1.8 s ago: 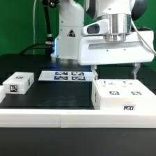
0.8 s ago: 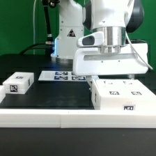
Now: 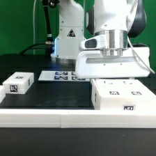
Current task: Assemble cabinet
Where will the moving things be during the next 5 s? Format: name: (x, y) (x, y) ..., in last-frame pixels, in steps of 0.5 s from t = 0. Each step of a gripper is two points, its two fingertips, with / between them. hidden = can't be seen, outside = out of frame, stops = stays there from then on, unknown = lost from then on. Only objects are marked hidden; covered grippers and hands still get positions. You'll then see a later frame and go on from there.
white cabinet body with doors: (123, 96) (118, 95) (119, 94) (120, 90) (122, 87) (122, 85) (123, 83) (124, 83) (121, 82) (121, 82) (122, 81)
gripper: (100, 95)/(125, 94) (108, 95)/(117, 95) (113, 95)/(113, 95) (114, 87)/(114, 87) (113, 79)/(113, 79) (115, 76)/(115, 76) (118, 64)/(119, 64) (118, 63)/(118, 63) (117, 56)/(118, 56) (117, 56)/(117, 56) (119, 51)/(119, 51)

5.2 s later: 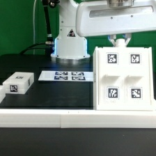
white cabinet body with doors: (123, 81) (123, 81) (125, 85) (127, 86) stops
gripper: (120, 52)/(120, 52) (119, 52)/(120, 52) (121, 48)/(121, 48) (111, 50)/(130, 48) (104, 51)/(135, 51) (94, 58)/(124, 59) (87, 59)/(117, 60) (45, 64)/(74, 65) (33, 64)/(62, 65) (8, 68)/(37, 69) (2, 72)/(30, 73)

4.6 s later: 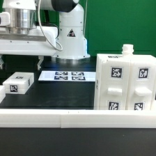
white cabinet top block: (19, 83) (19, 83) (19, 83) (19, 83) (22, 75) (26, 66) (59, 50) (78, 41) (90, 39) (115, 36) (127, 37)
gripper: (6, 69)/(34, 70) (2, 73)/(30, 74) (4, 80)/(31, 81) (8, 80)/(28, 81) (8, 80)/(28, 81) (18, 61)/(38, 62) (58, 39)/(80, 40) (67, 38)/(91, 39) (76, 37)/(100, 39) (109, 31)/(135, 33) (112, 34)/(139, 36)

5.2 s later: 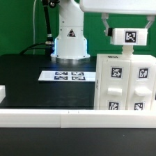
white cabinet body with doors: (127, 86) (122, 86) (122, 86) (122, 86) (122, 86) (123, 86) (125, 86) (127, 86) (129, 86) stops
white cabinet top block: (129, 37) (127, 42) (127, 46) (127, 47) (127, 47) (128, 47) (129, 47) (129, 47) stops
gripper: (112, 35)/(139, 37) (109, 40)/(136, 41) (109, 44)/(136, 45) (106, 45)/(140, 46) (106, 41)/(146, 41) (108, 41)/(148, 42) (113, 42)/(142, 42) (115, 43)/(144, 42) (117, 44)/(141, 41) (118, 45)/(134, 41) (124, 44)/(129, 41)

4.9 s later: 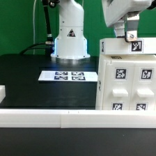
gripper: (122, 44)/(131, 41) (127, 43)/(126, 41) (131, 43)/(125, 42) (134, 33)/(128, 28) (132, 33)/(137, 27) (125, 33)/(151, 24) (120, 31)/outside (122, 32)/outside (126, 32)/outside (127, 37)/(148, 35) (130, 41)/(142, 40)

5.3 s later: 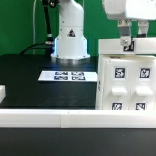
white cabinet top block: (129, 46) (129, 47) (131, 48) (132, 48) (132, 49) (132, 49) (131, 49) (131, 50) stops
gripper: (128, 44)/(141, 43) (129, 44)/(138, 43) (124, 44)/(141, 43) (121, 45)/(144, 43) (118, 46)/(145, 45) (117, 46)/(145, 45) (117, 46)/(143, 45) (122, 46)/(139, 45) (125, 46)/(135, 45) (126, 44)/(140, 42) (131, 34)/(148, 27)

